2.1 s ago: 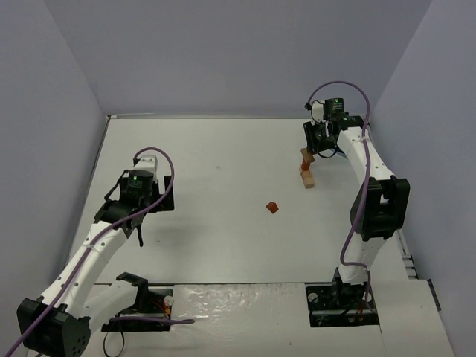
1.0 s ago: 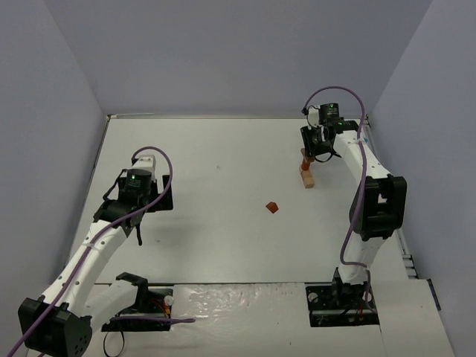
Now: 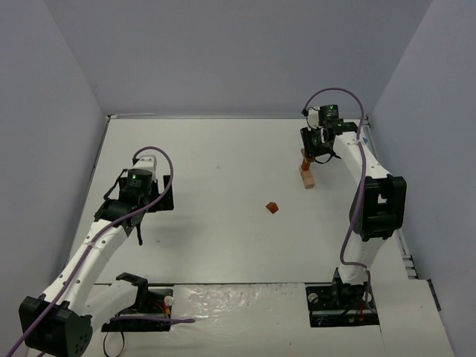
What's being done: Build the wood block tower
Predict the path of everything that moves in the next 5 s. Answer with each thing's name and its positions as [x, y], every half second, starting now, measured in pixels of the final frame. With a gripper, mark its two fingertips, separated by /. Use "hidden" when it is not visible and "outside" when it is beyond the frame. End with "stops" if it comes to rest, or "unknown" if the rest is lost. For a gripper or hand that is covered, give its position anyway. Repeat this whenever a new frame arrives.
reddish-brown wooden wedge block: [272, 208] [272, 208] [272, 208] [272, 208] hidden [272, 208] hidden [222, 193] hidden hidden hidden
robot's left gripper: [141, 200]/[169, 198] [142, 200]/[169, 199] [142, 200]/[169, 199] [143, 200]/[170, 199] [148, 201]/[174, 201] [158, 203]/[183, 203] [190, 194]/[209, 192] [209, 191]/[219, 190] [220, 192]/[224, 191] [222, 196]/[224, 196] [200, 209]/[203, 209]
robot's right gripper: [306, 156]/[311, 154] [304, 156]/[312, 154] [296, 150]/[306, 147] [273, 207]/[283, 204] [266, 213]/[278, 208] [266, 210]/[270, 208] [231, 208]/[234, 203] [219, 197]/[222, 191] [217, 199]/[221, 194] [216, 205]/[223, 193] [236, 217]/[254, 199]

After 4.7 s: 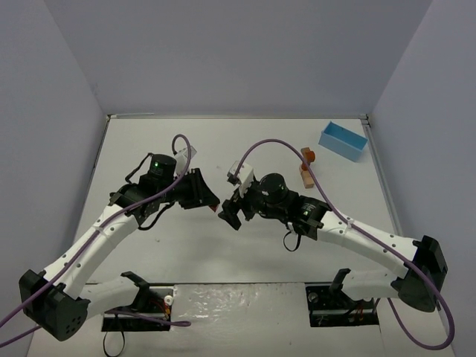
reddish-brown wooden wedge block: [213, 206] hidden hidden hidden hidden [231, 217] hidden [237, 219] [239, 217] [244, 213] [245, 213]
robot's left gripper: [216, 201]/[219, 201] [196, 217]/[199, 216] [207, 222]/[210, 222] [221, 216]/[224, 215] [230, 219]/[241, 214] [223, 211]/[239, 208] [224, 211]/[239, 218] [232, 212]/[242, 216] [241, 210]/[246, 211] [236, 206]/[257, 205] [169, 168]/[191, 160]
robot's right gripper: [218, 215]/[231, 195] [251, 214]/[272, 199] [266, 214]/[290, 203] [267, 215]/[292, 205] [268, 216]/[292, 206] [272, 216]/[296, 207] [270, 218]/[294, 210] [269, 218]/[293, 211] [271, 217]/[296, 211] [271, 212]/[298, 207] [252, 206]/[274, 200]

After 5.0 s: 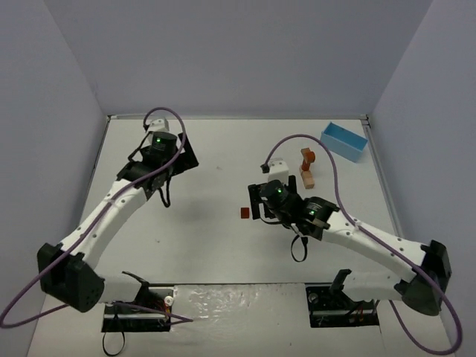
robot's left gripper: [172, 166]/[195, 158] [151, 207]/[176, 202] [143, 205]/[170, 203] [140, 205]/[167, 204] [140, 206]/[167, 204] [141, 206]/[168, 205] stops
robot's right gripper: [254, 205]/[277, 199] [236, 214]/[254, 210] [235, 213]/[248, 211] [239, 214]/[249, 213] [239, 210]/[246, 209] [240, 209]/[245, 209] [265, 184]/[271, 183] [309, 171]/[315, 170] [309, 174]/[314, 173] [305, 172]/[311, 171] [305, 172]/[310, 171]

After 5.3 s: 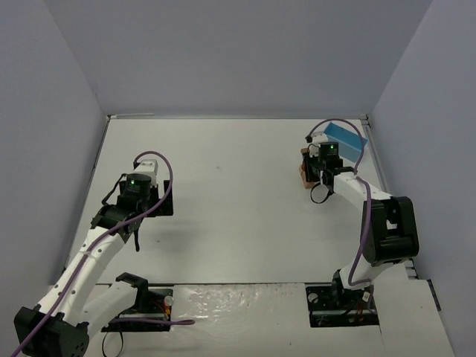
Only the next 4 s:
robot's left gripper: [142, 203]/[169, 203] [142, 203]/[169, 203] [142, 203]/[169, 203] [142, 203]/[168, 203] [142, 203]/[168, 203] [142, 203]/[168, 203] [141, 202]/[168, 202] [111, 174]/[143, 171] [89, 182]/[125, 176]
robot's right gripper: [306, 173]/[311, 172] [306, 174]/[311, 173] [306, 175]/[311, 174] [306, 175]/[311, 174] [306, 175]/[311, 174] [306, 175]/[312, 174] [307, 162]/[323, 161] [347, 151]/[382, 152] [370, 169]/[408, 174]

